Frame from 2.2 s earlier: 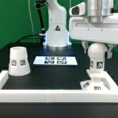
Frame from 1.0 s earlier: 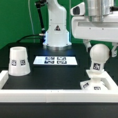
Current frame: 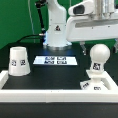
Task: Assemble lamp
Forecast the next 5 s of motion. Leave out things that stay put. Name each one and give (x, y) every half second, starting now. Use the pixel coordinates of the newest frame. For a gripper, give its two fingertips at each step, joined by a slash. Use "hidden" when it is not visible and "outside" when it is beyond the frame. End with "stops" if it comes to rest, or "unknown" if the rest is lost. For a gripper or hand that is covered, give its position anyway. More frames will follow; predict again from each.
white lamp bulb: (99, 58) (98, 58) (98, 58) (98, 59) (98, 59) (97, 59) (96, 59) (96, 59) stops
gripper: (89, 54)/(111, 52) (91, 55)/(107, 51) (94, 56)/(102, 52) (99, 59)/(98, 54) (98, 60)/(95, 55) (96, 59)/(95, 55) (89, 59)/(98, 56) (87, 58)/(101, 56) (86, 57)/(105, 57) (88, 56)/(106, 58) (89, 55)/(106, 59)

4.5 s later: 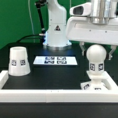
white lamp bulb: (96, 59) (97, 59) (97, 59) (97, 60) (98, 60) stops
gripper: (88, 56)/(106, 58) (89, 55)/(106, 59) (96, 55)/(105, 59) (96, 55)/(106, 60) (93, 55)/(113, 58) (91, 57)/(114, 57) (89, 58)/(110, 56) (90, 59)/(104, 56) (95, 59)/(101, 55) (101, 62)/(101, 57) (100, 62)/(100, 58)

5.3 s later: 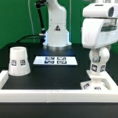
white lamp bulb: (99, 60) (99, 59) (98, 60) (96, 60) (96, 60) (97, 60) (98, 60) (98, 59) (97, 59) (96, 60) (96, 60)
white lamp base: (96, 83) (96, 83) (96, 83) (96, 83) (96, 83) (96, 83) (96, 83) (95, 82) (94, 83) stops
gripper: (98, 61)/(104, 58) (93, 60)/(108, 58) (89, 59)/(108, 59) (86, 58)/(106, 60) (87, 58)/(105, 61) (91, 57)/(103, 62) (94, 57)/(100, 62) (96, 56)/(100, 63) (99, 53)/(109, 58) (100, 52)/(112, 57) (98, 52)/(113, 57)

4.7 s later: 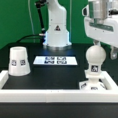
white lamp bulb: (96, 60) (96, 60) (96, 60) (93, 60) stops
white lamp base: (93, 83) (93, 83) (93, 83) (91, 84) stops
gripper: (100, 52)/(112, 57) (94, 52)/(110, 57) (76, 53)/(92, 57) (71, 53)/(88, 57) (55, 53)/(73, 55) (45, 52)/(63, 54) (30, 46)/(48, 46) (22, 44)/(40, 44) (19, 49)/(37, 49) (19, 54)/(37, 54) (24, 54)/(32, 55)

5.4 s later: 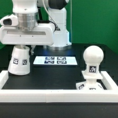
white lamp shade: (20, 61) (23, 60) (41, 51) (46, 50) (58, 41) (69, 33) (81, 27) (89, 29) (95, 41) (94, 51) (93, 63)
gripper: (28, 54)/(29, 54) (31, 54)/(32, 54) (49, 44)/(50, 44) (55, 43)/(56, 43) (69, 32)/(71, 32) (84, 19)/(86, 19) (91, 17)/(92, 17) (101, 19)/(102, 19) (107, 32)/(108, 32) (105, 41)/(106, 41) (91, 43)/(110, 43)

